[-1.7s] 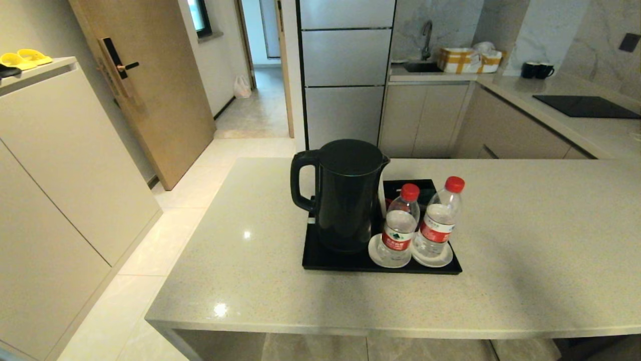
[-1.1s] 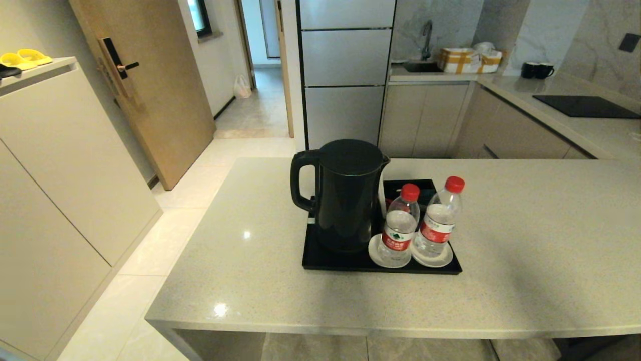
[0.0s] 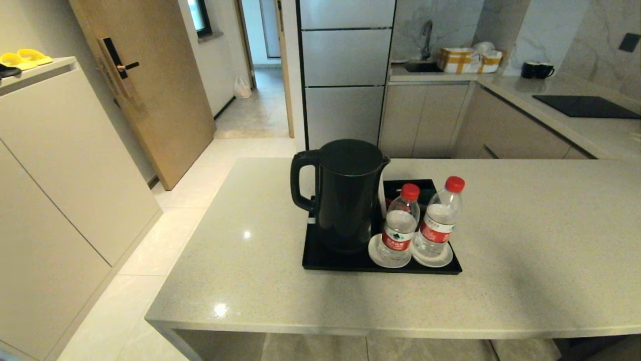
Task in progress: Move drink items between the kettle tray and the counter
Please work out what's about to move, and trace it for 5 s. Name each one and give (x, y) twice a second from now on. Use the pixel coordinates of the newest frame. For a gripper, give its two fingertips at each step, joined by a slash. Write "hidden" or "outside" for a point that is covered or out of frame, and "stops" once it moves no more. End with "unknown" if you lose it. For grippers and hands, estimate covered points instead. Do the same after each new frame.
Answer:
robot's left gripper: outside outside outside outside (35, 269)/(38, 269) (183, 217)/(185, 217) (242, 205)/(244, 206) (267, 199)/(268, 199) (282, 194)/(283, 194) (289, 193)/(294, 195) (281, 187)/(306, 195)

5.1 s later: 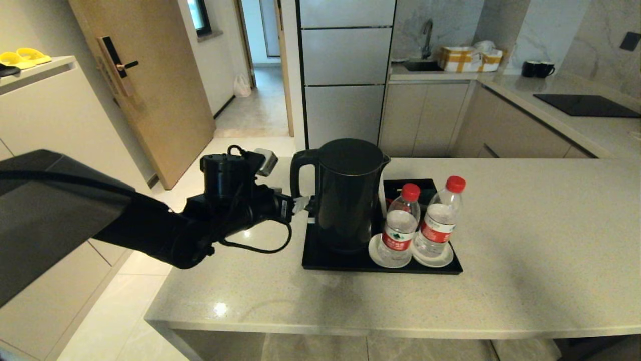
black electric kettle: (344, 194) (344, 194) (345, 194) (342, 192) (340, 190) (340, 183) (340, 171) (294, 154) (275, 152) (267, 158) (260, 164)
robot's left gripper: (281, 185)/(308, 193) (282, 169)/(315, 177) (281, 169)/(316, 179) (292, 170)/(309, 174) (296, 167)/(305, 168) (296, 157)/(305, 158) (290, 146)/(299, 146) (246, 124)/(255, 123) (240, 145)/(249, 145) (230, 157)/(238, 157) (220, 165)/(228, 164)

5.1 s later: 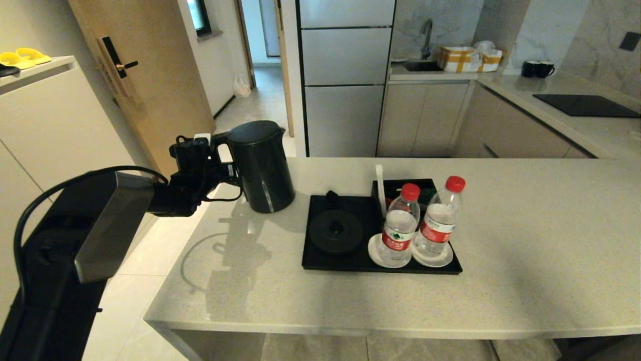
black electric kettle: (258, 165) (263, 167) (269, 167) (274, 167) stops
robot's left gripper: (220, 165)/(228, 165) (231, 170)/(239, 170) (239, 174)/(247, 174) (234, 173)/(255, 174) (230, 170)/(258, 172) (227, 165)/(259, 167) (223, 160)/(258, 162) (215, 146)/(253, 148) (214, 131)/(251, 135) (252, 139)/(254, 139) (292, 172)/(293, 172)

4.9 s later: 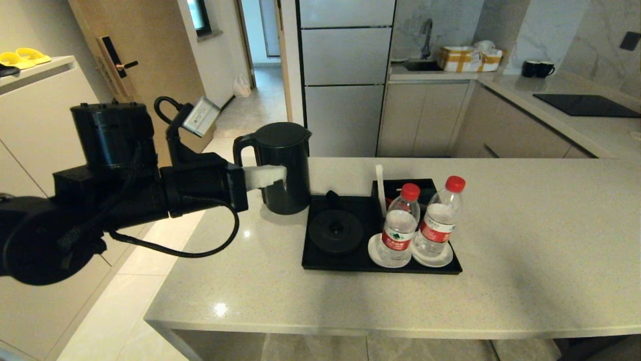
water bottle with red cap: (400, 226) (400, 226) (400, 226) (400, 226) (400, 226) (400, 226) (400, 226) (400, 226) (401, 225) (394, 216) (357, 204)
robot's left gripper: (282, 162)/(283, 162) (310, 194)/(312, 194) (356, 208)/(358, 209) (373, 239)/(376, 240) (369, 231)/(398, 249) (376, 213)/(415, 236) (377, 215)/(417, 239) (380, 209)/(420, 232) (381, 203)/(420, 225) (385, 203)/(410, 217) (383, 196)/(402, 205)

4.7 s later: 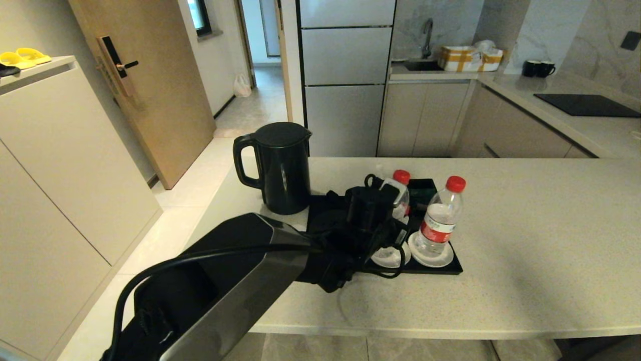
water bottle with red cap: (392, 214) (340, 199) (289, 184) (238, 176) (207, 187) (222, 202) (217, 205) (212, 206) stops
robot's left gripper: (385, 202)/(406, 213) (383, 185)/(402, 195) (344, 166)/(365, 174) (217, 165)/(238, 168) (203, 177)/(224, 179) (218, 196)/(237, 199) (213, 206)/(235, 208) (199, 204)/(233, 207) (194, 208)/(232, 211) (189, 210)/(230, 212) (184, 214)/(229, 216)

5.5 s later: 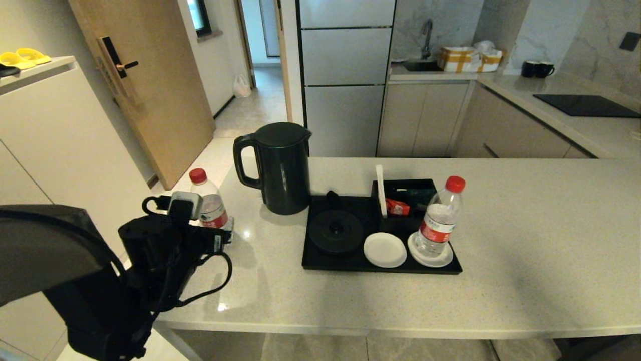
robot's left gripper: (179, 210)/(229, 214) (190, 210)/(240, 217) (239, 214)/(262, 222) (218, 212)/(220, 212) (183, 200)/(185, 201) (162, 204)/(165, 204) (62, 206)/(66, 207) outside stops

